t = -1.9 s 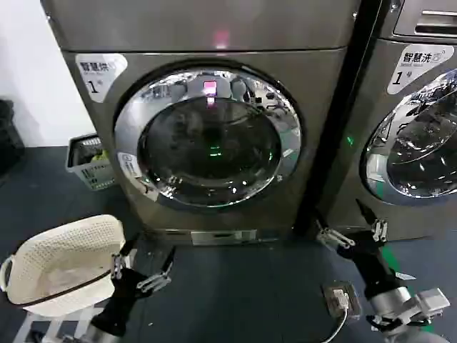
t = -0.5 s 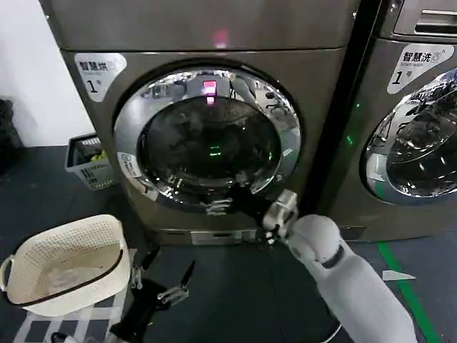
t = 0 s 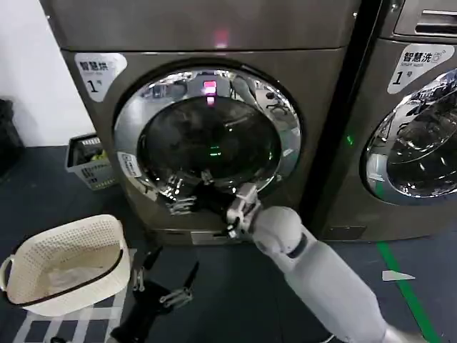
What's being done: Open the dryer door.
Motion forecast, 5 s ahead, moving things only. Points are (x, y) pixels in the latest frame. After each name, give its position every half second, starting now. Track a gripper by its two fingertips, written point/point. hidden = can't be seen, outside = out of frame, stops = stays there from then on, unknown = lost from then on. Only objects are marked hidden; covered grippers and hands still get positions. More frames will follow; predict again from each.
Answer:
round chrome-rimmed glass dryer door: (208, 138) (208, 138) (208, 138) (208, 138) (208, 138) (208, 138) (207, 137) (202, 137) (198, 139) (196, 142) (193, 147)
left gripper: (162, 247)/(199, 261) (165, 248)/(201, 264) (167, 249)/(202, 266) (168, 251)/(204, 267) (170, 252)/(206, 269) (170, 252)/(205, 270) (171, 253)/(206, 270) (171, 254)/(207, 271) (168, 256)/(204, 273) (161, 259)/(197, 276) (150, 260)/(184, 279)
right gripper: (155, 193)/(185, 169) (134, 200)/(163, 171) (127, 196)/(156, 168) (120, 191)/(148, 165) (114, 186)/(142, 162) (112, 186)/(139, 160) (109, 185)/(136, 159) (101, 186)/(129, 160) (93, 194)/(124, 163) (86, 211)/(119, 171) (88, 219)/(117, 177)

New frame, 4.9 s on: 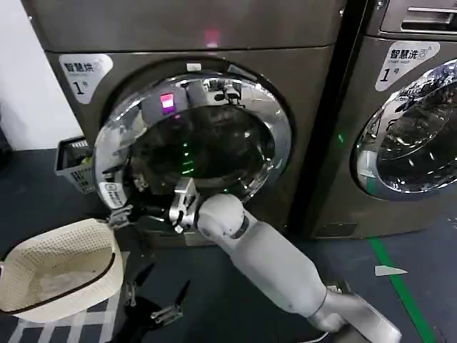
round chrome-rimmed glass dryer door: (193, 146) (192, 150) (194, 155) (196, 159) (199, 166) (203, 174) (206, 181) (214, 192) (219, 198) stops
left gripper: (155, 262)/(190, 279) (130, 256)/(161, 275) (94, 249)/(129, 265) (58, 243)/(96, 254) (52, 232)/(90, 242) (53, 219)/(91, 229) (54, 205)/(91, 217) (69, 198)/(104, 214) (92, 194)/(123, 215) (124, 195)/(150, 221) (156, 195)/(177, 226)
right gripper: (88, 217)/(116, 174) (86, 225)/(117, 186) (93, 234)/(121, 193) (99, 243)/(126, 199) (115, 261)/(136, 211) (134, 278)/(147, 226) (154, 292)/(157, 241) (181, 315)/(175, 257) (213, 319)/(205, 260) (252, 294)/(252, 241) (292, 269)/(299, 222)

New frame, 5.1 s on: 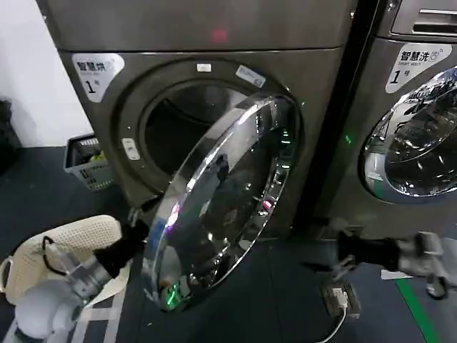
round chrome-rimmed glass dryer door: (221, 200) (236, 209) (261, 220) (310, 228) (348, 225) (378, 218) (390, 202) (392, 183) (392, 172) stops
left gripper: (163, 195)/(182, 227) (190, 207)/(213, 250) (216, 217)/(241, 263) (253, 230)/(276, 271) (301, 231)/(322, 274) (344, 231)/(366, 276) (372, 220)/(397, 263) (385, 197)/(415, 235) (390, 184)/(421, 219) (388, 178)/(418, 211) (378, 177)/(408, 209)
right gripper: (300, 264)/(308, 218) (359, 228)/(380, 195) outside outside outside outside outside outside outside outside outside

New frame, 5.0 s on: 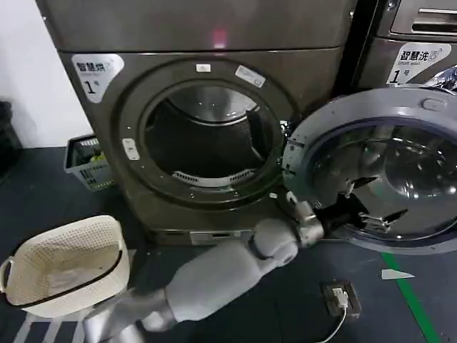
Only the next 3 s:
left gripper: (378, 177)/(408, 209) (345, 168)/(375, 200) (269, 169)/(294, 203) (199, 187)/(209, 219) (134, 199)/(143, 232) (97, 216)/(104, 249) (75, 229)/(79, 261)

